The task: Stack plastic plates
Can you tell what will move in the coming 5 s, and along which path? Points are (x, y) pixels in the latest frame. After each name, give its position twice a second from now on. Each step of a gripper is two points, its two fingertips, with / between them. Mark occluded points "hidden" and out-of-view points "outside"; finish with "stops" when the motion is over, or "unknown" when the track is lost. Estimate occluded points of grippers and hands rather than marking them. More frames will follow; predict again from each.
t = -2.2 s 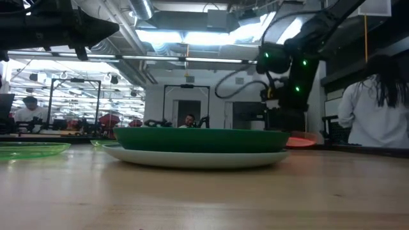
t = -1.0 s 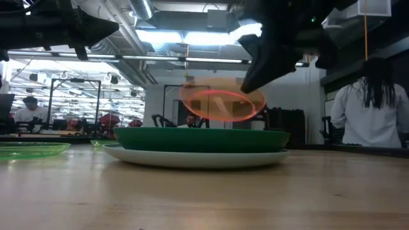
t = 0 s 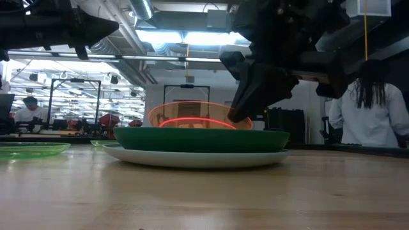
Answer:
robot's left gripper: (119, 26)/(119, 26) (118, 25)/(118, 25) (118, 25)/(118, 25) (120, 33)/(121, 30) (130, 46)/(132, 40) (134, 68)/(137, 65) (119, 102)/(123, 98) (91, 120)/(93, 118) (60, 137)/(58, 136) (54, 146)/(50, 142) (50, 149)/(46, 146)
robot's right gripper: (229, 115)/(229, 115) (229, 115)/(229, 115) (229, 100)/(222, 99) (252, 77)/(242, 80) (267, 77)/(256, 80) (283, 89)/(271, 92) (306, 126)/(293, 126) (300, 126)/(288, 125) stops

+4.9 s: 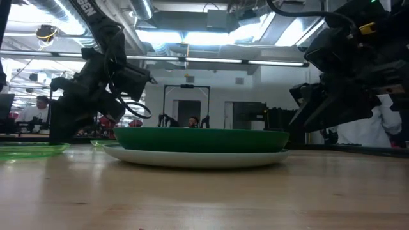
translucent green plate: (24, 150) (39, 147) (39, 150) (40, 143) (65, 108) (128, 72) (170, 82) (194, 104) (192, 128) hidden hidden
robot's left gripper: (53, 149)/(48, 145) (49, 149)/(48, 149) (47, 149)/(47, 149) (42, 130)/(42, 130) (51, 103)/(51, 103) (117, 81)/(117, 81) (153, 86)/(153, 86) (166, 108)/(167, 106) (164, 122)/(168, 117) (153, 102)/(155, 98) (124, 121)/(123, 123)

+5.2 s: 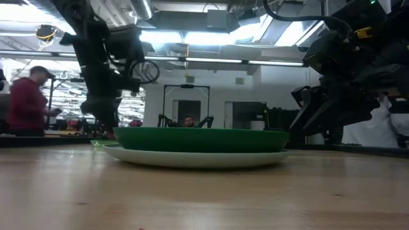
translucent green plate: (119, 145) (119, 145) (119, 145) (134, 136) (150, 127) (171, 121) (192, 116) (200, 120) hidden hidden hidden
robot's left gripper: (117, 128)/(116, 132) (115, 137)/(114, 140) (112, 142)/(111, 146) (115, 144)/(115, 144) (150, 114)/(150, 114) (176, 83)/(176, 83) (180, 103)/(180, 103) (181, 109)/(180, 109) (167, 90)/(161, 88) (120, 90)/(111, 83) (72, 91)/(66, 85)

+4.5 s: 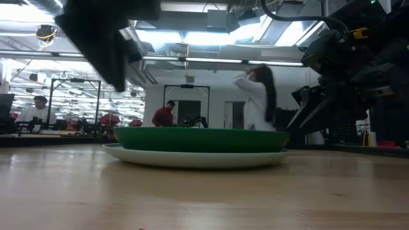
robot's left gripper: (120, 90)/(111, 83) (72, 91)/(66, 85) outside outside outside outside outside outside outside outside outside

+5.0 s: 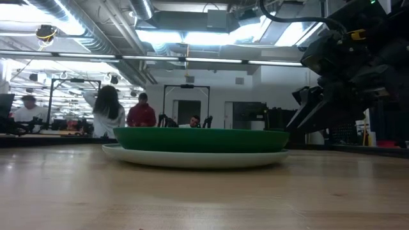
translucent pink plate: hidden hidden (50, 78) (120, 47) (173, 78) (187, 104) hidden hidden hidden hidden hidden
robot's left gripper: outside outside (7, 108)/(7, 108) (98, 67)/(98, 67) (140, 90)/(140, 90) (149, 103)/(149, 103) (154, 111)/(156, 110) (153, 102)/(157, 97) (156, 71)/(155, 67) (157, 60)/(157, 58) (160, 59)/(159, 57)
robot's right gripper: (293, 129)/(285, 129) (293, 128)/(284, 127) (293, 129)/(285, 128) (293, 129)/(285, 128) (293, 129)/(285, 128) (293, 129)/(285, 128) (294, 130)/(285, 129) (294, 130)/(285, 129) (281, 120)/(275, 118) (270, 89)/(266, 90) (286, 60)/(282, 63)

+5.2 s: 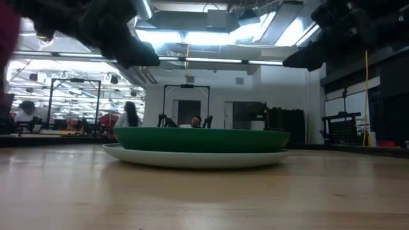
robot's left gripper: (159, 63)/(158, 60) (135, 74)/(133, 71) (122, 78)/(121, 75) (117, 72)/(116, 69) (111, 65)/(110, 63) (106, 57)/(106, 57) stops
robot's right gripper: (289, 56)/(284, 60) (293, 74)/(289, 78) (300, 74)/(295, 78) (312, 75)/(308, 80) (322, 62)/(321, 63) stops

